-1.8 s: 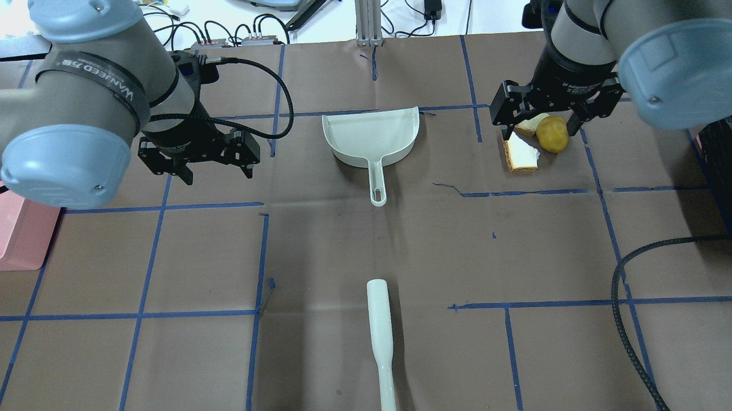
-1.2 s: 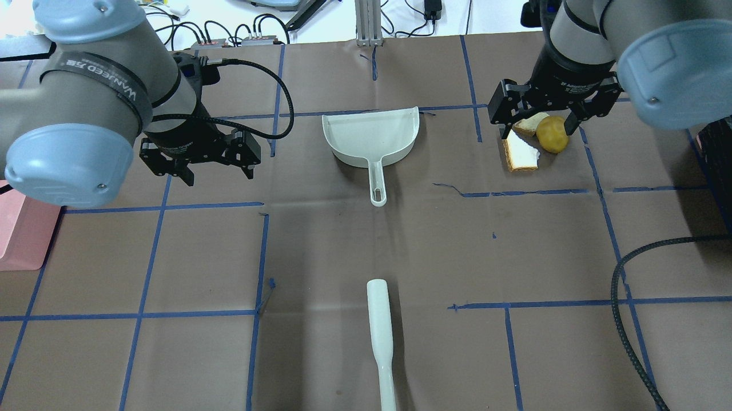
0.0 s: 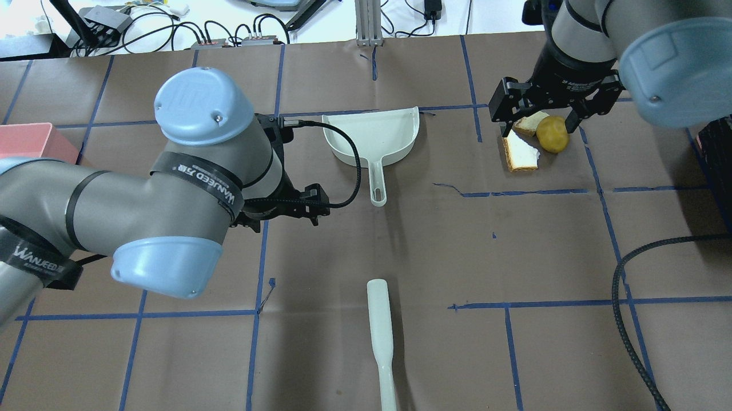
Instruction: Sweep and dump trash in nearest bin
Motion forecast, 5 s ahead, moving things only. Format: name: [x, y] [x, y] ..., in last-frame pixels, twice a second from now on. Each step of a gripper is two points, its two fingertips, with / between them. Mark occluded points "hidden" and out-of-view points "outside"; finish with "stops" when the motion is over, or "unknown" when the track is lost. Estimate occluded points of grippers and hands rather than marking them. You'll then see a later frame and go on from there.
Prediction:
robot's left gripper: [261, 228]/[313, 222] [289, 272]/[339, 265] [311, 298]/[361, 293] [331, 317]/[382, 313] [364, 328]/[415, 330] [363, 351]/[413, 351] [360, 373]/[411, 373] [362, 385]/[412, 381] [366, 392]/[410, 390] [377, 391]/[400, 390] [382, 391]/[396, 390]

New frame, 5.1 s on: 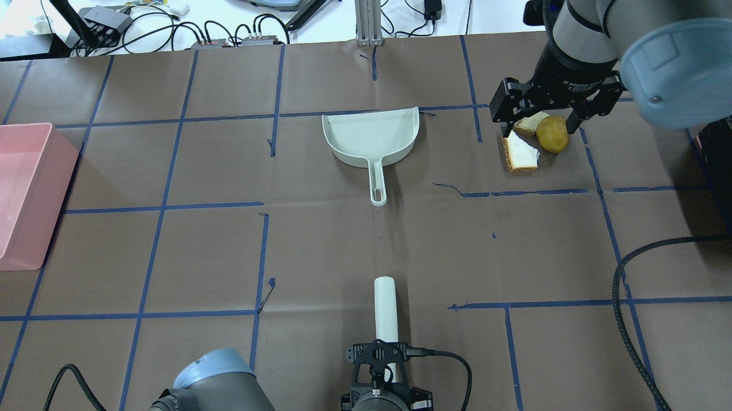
white hand brush: [388, 345] [374, 323] [349, 290] [303, 234] [264, 187] [235, 161] [223, 151] [220, 153] [223, 159] [225, 165] [226, 169]
robot's left gripper: [382, 390]/[397, 389] [372, 374]/[386, 373] [344, 324]/[359, 323] [300, 260]/[315, 259] [247, 216]/[263, 214] [216, 186]/[232, 184] [214, 182]/[229, 180] [201, 183]/[217, 182] [198, 190]/[214, 190] [203, 194]/[217, 196] [207, 199]/[221, 199]
robot's right gripper: [506, 133]/[566, 129] [505, 133]/[565, 129] [506, 131]/[566, 127] [506, 129]/[567, 125] [495, 132]/[554, 130] [465, 124]/[522, 124] [406, 122]/[459, 122] [357, 134]/[406, 134] [348, 158]/[394, 159] [351, 165]/[394, 165] [357, 169]/[399, 168]

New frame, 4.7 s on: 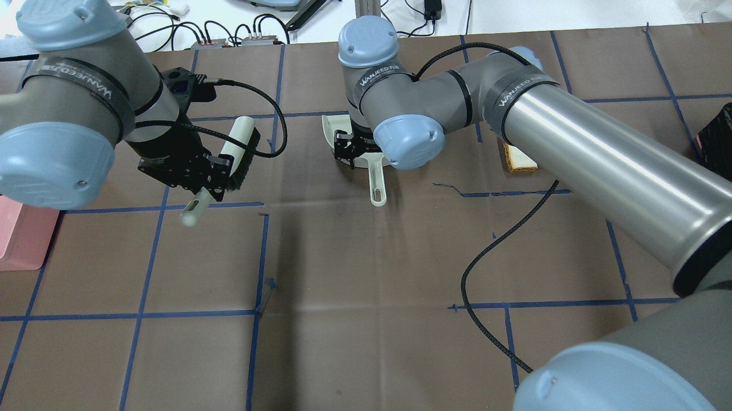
pale green dustpan: [372, 145] [372, 145] [372, 145] [372, 145] [373, 144] [375, 143] [376, 138] [379, 121] [419, 109] [465, 98] [533, 95]
robot's right gripper: [355, 167]/[398, 166] [356, 171]/[397, 170] [355, 175]/[395, 174] [360, 177]/[393, 176] [364, 176]/[391, 176] [372, 174]/[386, 174] [372, 165]/[387, 165] [379, 151]/[394, 151] [424, 135]/[440, 134] [482, 122]/[498, 119] [571, 117]/[585, 110]

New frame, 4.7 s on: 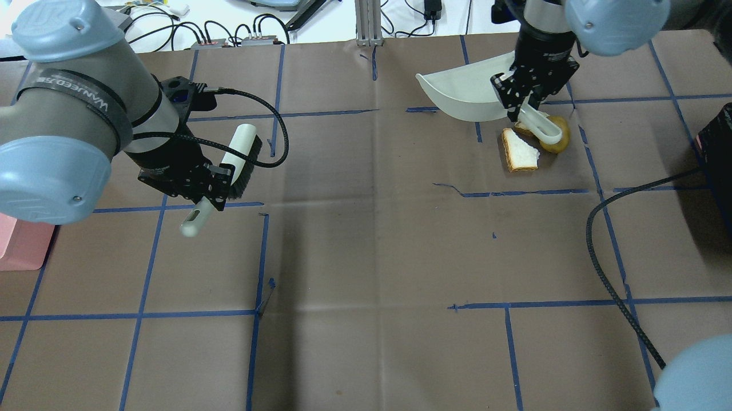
white hand brush: [226, 176] [227, 176] [228, 176] [230, 177] [254, 174] [303, 164] [352, 154] [409, 145] [462, 139] [488, 139] [514, 139]
pale green dustpan: [480, 95] [558, 95] [619, 94] [648, 100] [661, 110] [654, 118] [646, 125] [639, 129] [634, 130] [630, 131] [627, 132]
robot's left gripper: [206, 205]/[221, 206] [208, 206]/[222, 206] [208, 206]/[223, 207] [211, 206]/[225, 207] [229, 210]/[244, 209] [298, 200]/[312, 201] [350, 191]/[363, 191] [407, 170]/[421, 171] [455, 169]/[468, 169] [477, 169]/[490, 169] [497, 174]/[509, 174]
robot's right gripper: [508, 119]/[524, 115] [603, 116]/[616, 108] [686, 109]/[693, 98] outside outside/[731, 91] [721, 113]/[715, 100] [712, 117]/[707, 104] [706, 116]/[701, 104] [698, 119]/[694, 107] [693, 122]/[688, 110] [685, 122]/[680, 110]

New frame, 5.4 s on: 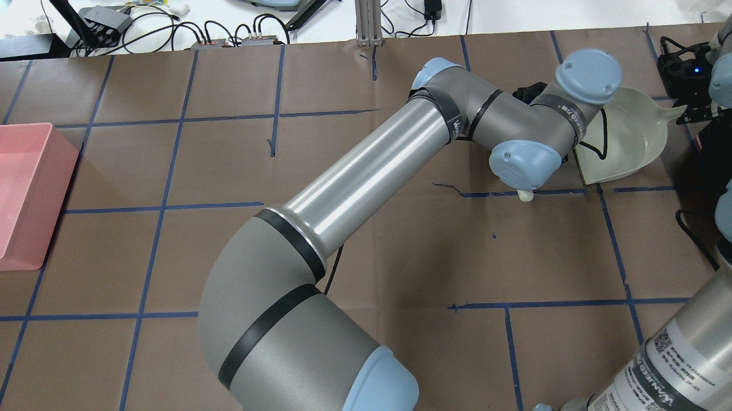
white hand brush: [532, 139] [548, 142] [569, 148] [591, 152] [611, 155] [628, 157] [600, 162] [565, 188] [534, 213] [467, 272] [437, 295]
pale green dustpan: [624, 132] [623, 132] [622, 132] [622, 132] [622, 132] [622, 132] [621, 132] [617, 132] [609, 135] [603, 135] [609, 129]
large bread piece: hidden hidden hidden hidden hidden [599, 158] hidden hidden hidden [580, 159] [585, 154]
small bread piece: hidden hidden [560, 112] [564, 111] [570, 110] [575, 110] hidden hidden hidden [567, 113] [571, 106]
robot's left gripper: [507, 174]/[519, 174] [530, 178]/[542, 176] [566, 180]/[579, 178] [612, 188]/[626, 183] [656, 203]/[670, 196] [646, 188]/[660, 181] [612, 188]/[625, 181] [574, 215]/[587, 208] [526, 259]/[540, 255] [463, 306]/[478, 305] [402, 357]/[417, 357]
robot's right gripper: [684, 122]/[679, 110] [682, 124]/[677, 112] [681, 124]/[677, 112] [681, 124]/[677, 112] [681, 124]/[677, 112] [681, 123]/[676, 112] [678, 123]/[674, 111] [674, 123]/[670, 112] [663, 133]/[659, 121] [660, 131]/[656, 120] [661, 123]/[658, 111]

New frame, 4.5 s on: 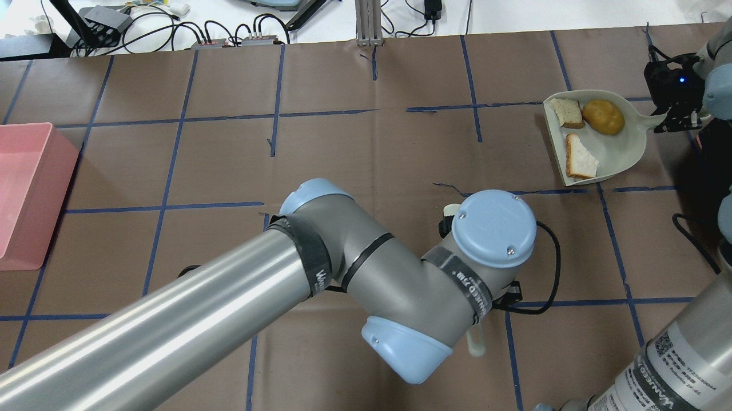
white hand brush: [463, 275] [435, 297] [407, 318] [379, 340] [379, 337] [378, 336] stops
pale green dustpan: [603, 135] [610, 129] [616, 123] [623, 118] [652, 113] [690, 116] [722, 125] [731, 132] hidden hidden hidden
large bread piece: [580, 159] [585, 154] [590, 149] [595, 144] [625, 140] [672, 143] [718, 149] hidden hidden hidden hidden
small bread piece: [567, 113] [571, 106] [576, 99] [580, 91] [603, 87] [644, 90] [698, 97] [731, 100] hidden hidden hidden
yellow potato: [603, 116] [610, 110] [616, 104] [623, 97] [653, 91] [694, 91] hidden hidden hidden hidden hidden
robot's left gripper: [460, 310]/[475, 309] [399, 359]/[414, 359] [375, 378]/[390, 378] [370, 384]/[385, 384] [372, 379]/[387, 378] [372, 377]/[386, 376] [370, 374]/[384, 373] [365, 371]/[385, 370] [358, 366]/[393, 363] [359, 320]/[409, 314] [311, 263]/[364, 262]
robot's right gripper: [660, 131]/[656, 119] [661, 123]/[658, 111] [670, 116]/[666, 103] [688, 114]/[683, 101] [726, 105]/[720, 91] outside outside outside outside outside outside

